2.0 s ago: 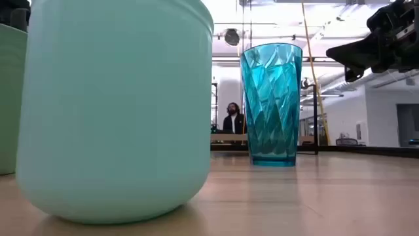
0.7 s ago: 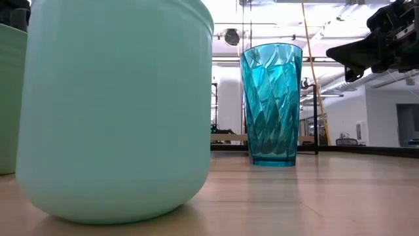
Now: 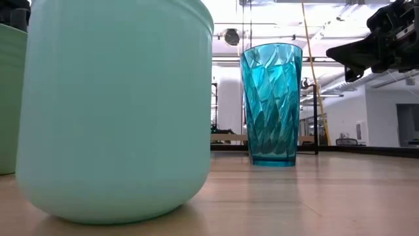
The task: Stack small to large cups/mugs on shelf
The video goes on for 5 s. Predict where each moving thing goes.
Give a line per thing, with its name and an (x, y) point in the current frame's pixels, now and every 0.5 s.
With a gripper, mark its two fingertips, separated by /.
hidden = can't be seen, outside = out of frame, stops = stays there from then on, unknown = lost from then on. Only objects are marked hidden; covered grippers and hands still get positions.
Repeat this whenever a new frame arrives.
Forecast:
robot's right gripper: (327, 67)/(327, 67) (327, 67)/(327, 67) (327, 67)/(327, 67) (327, 57)/(327, 57) (327, 61)/(327, 61) (319, 73)/(319, 73) (318, 68)/(317, 71) (319, 51)/(316, 58) (320, 54)/(317, 62) (320, 53)/(316, 62) (321, 60)/(315, 72)

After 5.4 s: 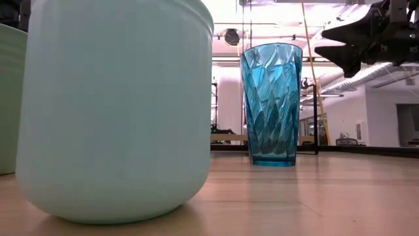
teal faceted tumbler: (272, 104) (272, 104) (272, 104) (272, 104) (272, 104) (272, 104) (272, 104) (272, 104) (277, 103) (269, 93) (260, 69)
robot's right gripper: (321, 48)/(314, 61) (321, 20)/(312, 37) (291, 6)/(284, 22) (277, 12)/(269, 30) (274, 40)/(267, 55) (269, 62)/(262, 75) (265, 66)/(259, 79) (265, 68)/(258, 81) (263, 85)/(260, 93) (261, 87)/(261, 87) (248, 42)/(248, 42)

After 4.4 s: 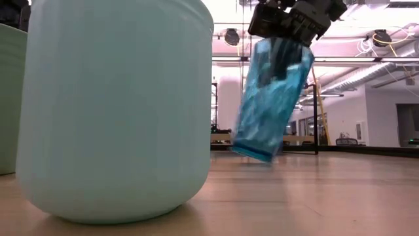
teal faceted tumbler: (271, 98) (260, 72) (259, 56) (258, 41) (257, 25) (254, 37) (245, 24) (238, 14) (230, 12) (219, 9) (208, 5)
robot's left gripper: (109, 47)/(108, 46) (109, 47)/(108, 45) (109, 47)/(108, 45) (109, 47)/(108, 45) (109, 47)/(108, 45) (109, 47)/(108, 45) (109, 47)/(108, 45) (106, 37)/(104, 35) (111, 38)/(100, 16) (130, 22)/outside (166, 23)/outside
robot's right gripper: (261, 87)/(260, 87) (253, 60)/(253, 60) (251, 8)/(251, 8) (254, 10)/(254, 10) (262, 15)/(262, 15) (262, 20)/(262, 20) (252, 22)/(252, 22) (246, 7)/(246, 7) (236, 13)/(236, 13) (221, 7)/(221, 7) (221, 3)/(221, 3)

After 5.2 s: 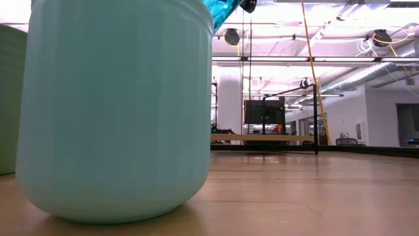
teal faceted tumbler: (208, 5) (204, 6) (195, 7) (191, 6) (193, 6) (195, 6) (197, 5) stops
robot's left gripper: (171, 15)/outside (178, 12)/outside (186, 15)/outside (199, 21)/outside (205, 21)/outside (205, 22)/outside (206, 21)/outside (207, 17)/outside (207, 19)/outside (208, 21)/outside (212, 14)/outside
robot's right gripper: (222, 0)/(222, 0) (217, 2)/(217, 2) (211, 5)/(211, 5) (207, 3)/(207, 3) (207, 5)/(207, 5) (206, 4)/(206, 4) (206, 0)/(206, 1) outside outside outside outside

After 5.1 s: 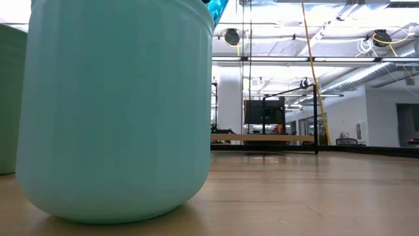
teal faceted tumbler: (198, 4) (199, 8) (197, 10) (199, 12) (206, 15) (210, 22) (209, 31) (208, 35) (212, 34) (226, 26) (223, 33)
robot's left gripper: (212, 14)/outside (208, 19)/(216, 3) (207, 21)/(223, 8) (197, 13)/outside (209, 33)/(231, 23) (207, 34)/(232, 24) (202, 46)/(228, 39) (201, 54)/(227, 46) (204, 49)/(230, 39) (222, 29)/(251, 18) (206, 49)/(238, 45)

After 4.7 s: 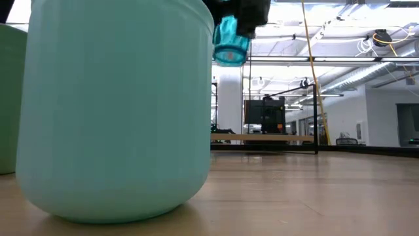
teal faceted tumbler: (231, 23) (217, 39) (208, 53) (207, 65) (206, 80) (206, 90) (206, 93) (207, 96) (210, 96) stops
robot's left gripper: (222, 33)/(254, 27) (204, 57)/(235, 52) (199, 67)/(230, 64) (198, 83)/(228, 81) (197, 90)/(226, 91) (195, 100)/(225, 101) (195, 106)/(224, 107) (197, 109)/(226, 109) (199, 111)/(231, 112) (199, 106)/(233, 108) (200, 107)/(233, 110)

